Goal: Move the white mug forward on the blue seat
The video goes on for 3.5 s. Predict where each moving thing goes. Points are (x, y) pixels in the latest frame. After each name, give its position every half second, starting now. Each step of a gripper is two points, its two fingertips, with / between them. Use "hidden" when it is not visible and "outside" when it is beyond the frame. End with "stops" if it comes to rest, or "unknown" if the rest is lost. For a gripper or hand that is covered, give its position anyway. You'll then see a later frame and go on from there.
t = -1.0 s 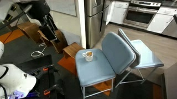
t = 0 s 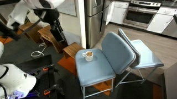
gripper: (65, 42)/(62, 31) (76, 48)/(75, 39) (82, 53)/(83, 46) (87, 59)/(88, 52) (89, 60)/(90, 54) (89, 60)/(89, 56) (89, 58)/(89, 57) (88, 60)/(88, 59)

